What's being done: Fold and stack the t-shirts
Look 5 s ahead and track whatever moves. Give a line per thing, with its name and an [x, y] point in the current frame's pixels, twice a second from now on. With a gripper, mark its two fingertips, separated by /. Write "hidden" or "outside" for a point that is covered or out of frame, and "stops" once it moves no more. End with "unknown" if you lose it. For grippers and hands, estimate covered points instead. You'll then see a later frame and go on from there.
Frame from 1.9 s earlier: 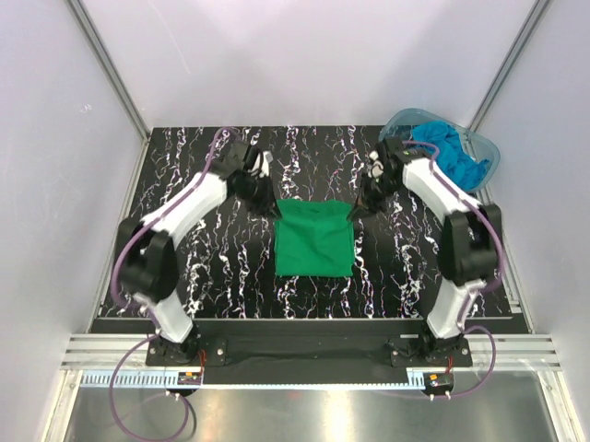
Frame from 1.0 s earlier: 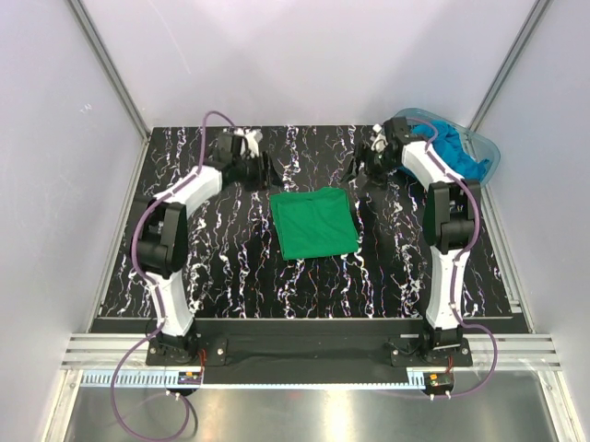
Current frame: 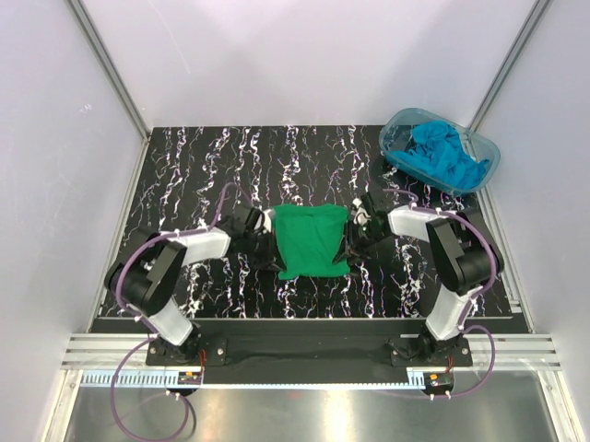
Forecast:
folded green t-shirt: [311, 241] [311, 250] [311, 259] [311, 259] [311, 259] [311, 259] [311, 259] [311, 258] [309, 250] [307, 241] [304, 232]
robot's left gripper: [285, 269]/[286, 269] [260, 253]/[275, 254] [266, 233]/[278, 234] [275, 227]/[283, 227] [275, 230]/[285, 229] [276, 230]/[287, 229] [279, 236]/[286, 236] [282, 231]/[282, 231] [280, 219]/[280, 219] [276, 213]/[276, 213] [269, 200]/[269, 200]
robot's right gripper: [334, 263]/[339, 265] [336, 246]/[356, 251] [341, 235]/[353, 238] [343, 236]/[350, 237] [343, 234]/[349, 235] [344, 236]/[348, 236] [344, 235]/[346, 236] [346, 233]/[346, 233] [345, 220]/[345, 220] [342, 212]/[342, 212] [334, 195]/[334, 195]

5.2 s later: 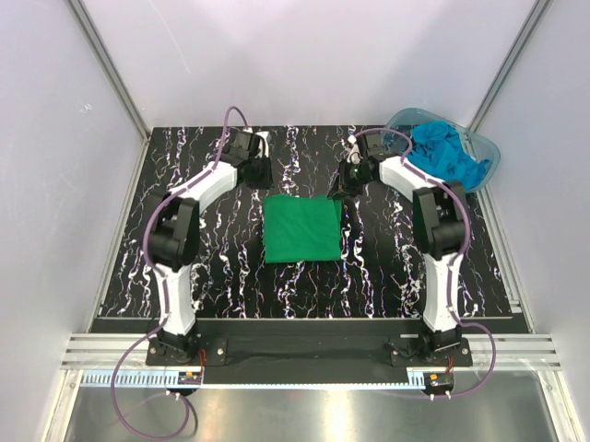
folded green t-shirt: [302, 228] [303, 227] [303, 227] [299, 224] [293, 222] [292, 221] [293, 221] [293, 221] [294, 221] [270, 207] [213, 178]
robot's left gripper: [270, 187]/[273, 187] [255, 174]/[269, 173] [277, 206]/[280, 205] [264, 201]/[269, 199] [267, 207]/[273, 204] [263, 246]/[270, 243] [240, 222]/[262, 220] [252, 208]/[266, 206] [265, 206]/[266, 206] [245, 191]/[245, 191] [188, 159]/[188, 159]
robot's right gripper: [330, 197]/[332, 198] [337, 168]/[345, 171] [327, 196]/[327, 196] [349, 200]/[349, 200] [310, 210]/[310, 210] [325, 254]/[325, 254] [334, 238]/[336, 238] [349, 258]/[351, 258] [350, 261]/[352, 261] [349, 254]/[350, 255] [346, 249]/[349, 249]

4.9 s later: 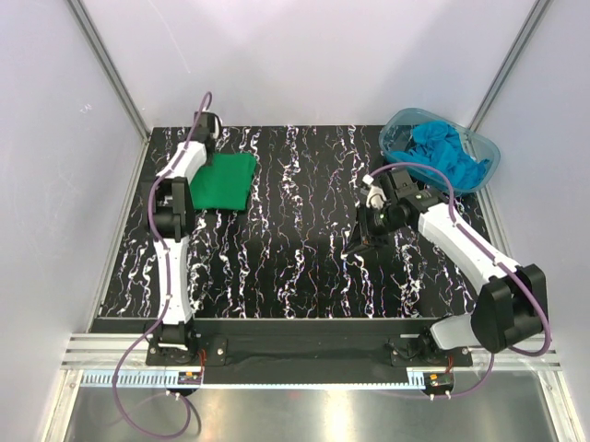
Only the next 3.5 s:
folded green t-shirt: [218, 181] [189, 164] [184, 158] [179, 154] stops
robot's left gripper: [196, 163]/[196, 163] [167, 143]/[167, 143] [166, 139]/[166, 139] [157, 133]/[160, 133] [147, 136]/[171, 140] [156, 136]/[191, 126] [211, 249]/[235, 242] [237, 262]/[248, 254]
robot's right gripper: [346, 251]/[349, 252] [352, 246]/[353, 246] [358, 245]/[359, 245] [359, 240]/[361, 241] [363, 238]/[364, 239] [374, 242]/[375, 243] [365, 271]/[366, 272] [364, 267]/[366, 270]

